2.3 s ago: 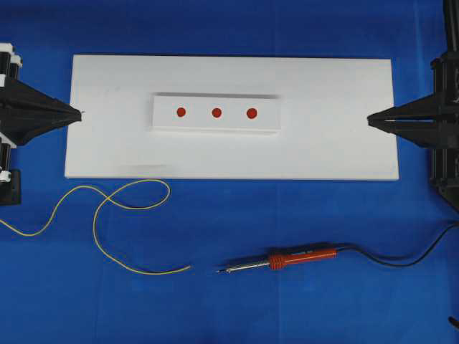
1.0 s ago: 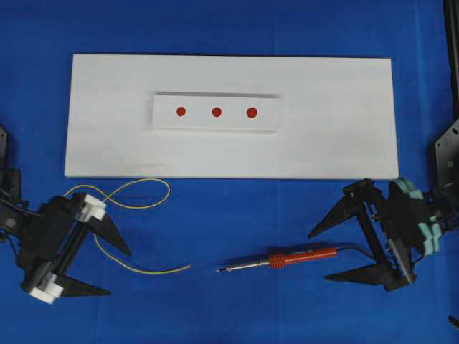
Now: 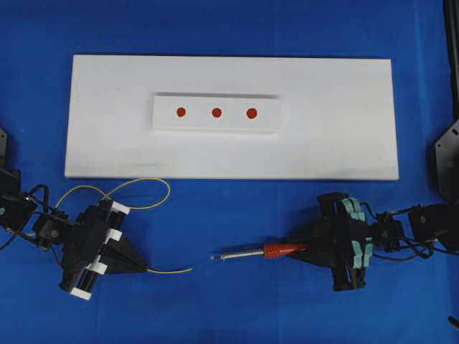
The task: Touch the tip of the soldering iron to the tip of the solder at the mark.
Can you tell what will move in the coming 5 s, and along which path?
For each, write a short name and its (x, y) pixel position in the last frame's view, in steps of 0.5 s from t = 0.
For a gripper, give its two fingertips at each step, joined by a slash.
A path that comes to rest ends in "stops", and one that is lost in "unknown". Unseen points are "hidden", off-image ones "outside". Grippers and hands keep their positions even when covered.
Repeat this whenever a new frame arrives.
red-handled soldering iron: (278, 250) (284, 257) (286, 207) (287, 140) (283, 107) (279, 105) (277, 106) (271, 106) (260, 107) (248, 107) (243, 107)
yellow solder wire: (103, 218) (101, 215) (99, 197) (96, 175) (94, 164) (95, 163) stops
robot's left gripper: (135, 270)/(133, 274) (136, 269)/(134, 273) (126, 230)/(125, 235) (132, 146)/(132, 150) (132, 115)/(132, 119) (139, 120)/(140, 124) (149, 125)/(150, 129) stops
robot's right gripper: (295, 259)/(294, 253) (299, 264)/(298, 258) (311, 241)/(309, 235) (305, 143)/(305, 137) (295, 113)/(295, 107) (293, 112)/(294, 106) (290, 114)/(291, 108) (287, 115)/(288, 109) (259, 114)/(259, 108) (252, 115)/(253, 109) (253, 114)/(253, 108)

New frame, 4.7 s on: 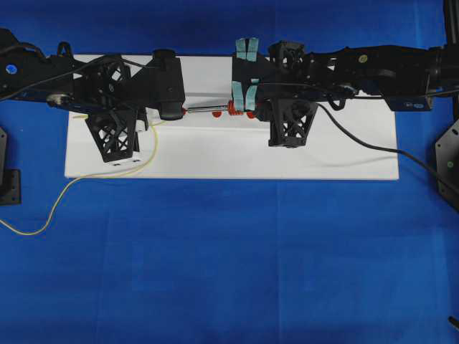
red-handled soldering iron: (242, 107) (243, 106) (243, 105) (244, 106) (244, 106) (244, 106) (244, 106) (244, 105) (261, 100) (281, 94) (295, 90)
yellow solder wire: (97, 162) (97, 162) (97, 162) (97, 162) (97, 162) (97, 162) (95, 162) (83, 162) (81, 162) (82, 162) (86, 160)
robot's left gripper: (149, 126)/(149, 130) (149, 125)/(149, 129) (149, 126)/(149, 130) (149, 126)/(149, 130) (149, 126)/(149, 130) (149, 126)/(149, 130) (147, 124)/(147, 128) (108, 120)/(109, 125) (100, 120)/(101, 125) (101, 121)/(102, 125) (147, 121)/(148, 125)
robot's right gripper: (252, 115)/(253, 109) (252, 113)/(253, 108) (253, 111)/(253, 106) (254, 113)/(255, 107) (254, 113)/(254, 108) (254, 113)/(255, 108) (254, 113)/(254, 107) (253, 113)/(254, 107) (262, 105)/(262, 99) (305, 107)/(305, 100) (309, 99)/(309, 93)

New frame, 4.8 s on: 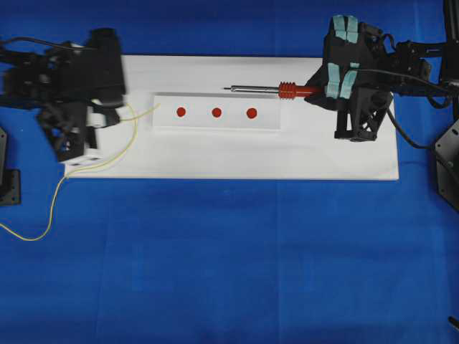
red-handled soldering iron: (293, 90) (297, 90) (301, 90) (294, 98) (281, 108) stops
yellow solder wire: (82, 162) (92, 156) (101, 150) stops
robot's left gripper: (124, 121)/(124, 125) (178, 123)/(178, 128) (190, 127)/(190, 131) (187, 127)/(187, 131) stops
robot's right gripper: (307, 100)/(308, 94) (312, 99)/(313, 92) (315, 100)/(316, 94) (307, 110)/(308, 104) (291, 119)/(292, 113) stops

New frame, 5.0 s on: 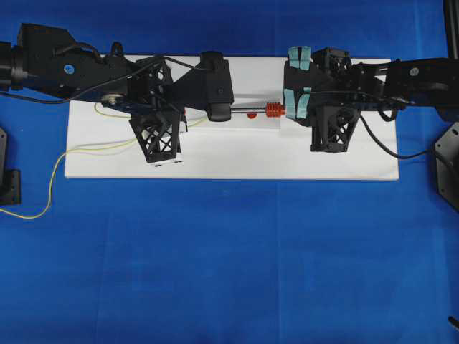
red-handled soldering iron: (280, 110) (280, 110) (280, 110) (296, 103) (313, 97) (323, 94) (325, 95) (326, 96) (326, 97) (323, 104) (320, 110)
yellow solder wire: (103, 149) (100, 148) (93, 148) (96, 149) (99, 149) (105, 149) (113, 148) stops
robot's left gripper: (185, 127)/(186, 131) (177, 122)/(177, 126) (148, 121)/(149, 126) (148, 122)/(148, 126) (151, 122)/(151, 126) (213, 127)/(214, 131) (229, 127)/(229, 131) (227, 125)/(228, 129) (225, 129)/(225, 133) stops
robot's right gripper: (292, 118)/(292, 113) (292, 119)/(292, 113) (292, 118)/(292, 113) (312, 111)/(313, 105) (332, 109)/(333, 103) (336, 103)/(337, 97) (339, 106)/(340, 100) (339, 106)/(340, 100) (339, 106)/(340, 100) (338, 115)/(339, 109) (333, 125)/(334, 120)

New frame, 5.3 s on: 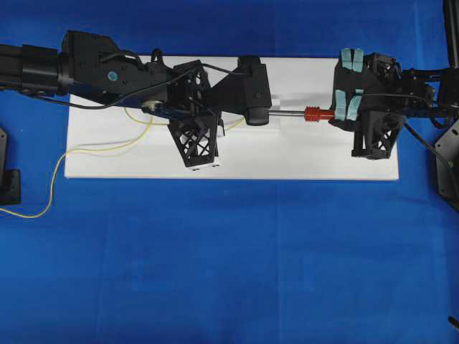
red-handled soldering iron: (318, 114) (317, 114) (316, 115) (316, 115) (316, 115) (316, 115) (320, 109) (325, 101) (331, 121) (338, 162) (303, 243)
yellow solder wire: (113, 149) (113, 149) (113, 149) (113, 149) (113, 149) (112, 149) (107, 149) (100, 149) (95, 161) (93, 182) (95, 215)
robot's left gripper: (224, 131)/(224, 135) (224, 131)/(224, 135) (224, 131)/(224, 135) (224, 131)/(224, 135) (224, 131)/(224, 135) (223, 131)/(224, 135) (196, 125)/(197, 130) (184, 124)/(184, 128) (173, 123)/(173, 128) (144, 190)/(144, 195) (131, 271)/(130, 276)
robot's right gripper: (331, 123)/(332, 118) (328, 124)/(329, 118) (328, 124)/(329, 118) (328, 124)/(329, 118) (328, 124)/(329, 118) (328, 124)/(329, 118) (327, 123)/(328, 117) (329, 115)/(330, 109) (356, 105)/(357, 98) (354, 169)/(353, 162) (321, 247)/(320, 241)

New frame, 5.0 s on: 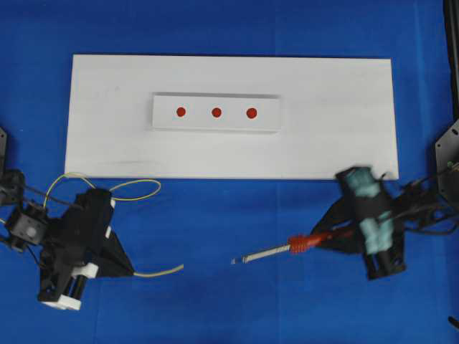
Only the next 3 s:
red-handled soldering iron: (303, 243) (295, 257) (293, 264) stops
robot's left gripper: (131, 271)/(130, 276) (139, 276)/(137, 281) (141, 256)/(129, 299) (133, 234)/(118, 280) (106, 144)/(94, 195) (54, 117)/(46, 167) (50, 120)/(42, 168)
robot's right gripper: (321, 247)/(320, 240) (310, 262)/(309, 256) (311, 291)/(304, 252) (326, 268)/(314, 220) (374, 167)/(371, 113) (396, 150)/(396, 101) (388, 158)/(387, 111)

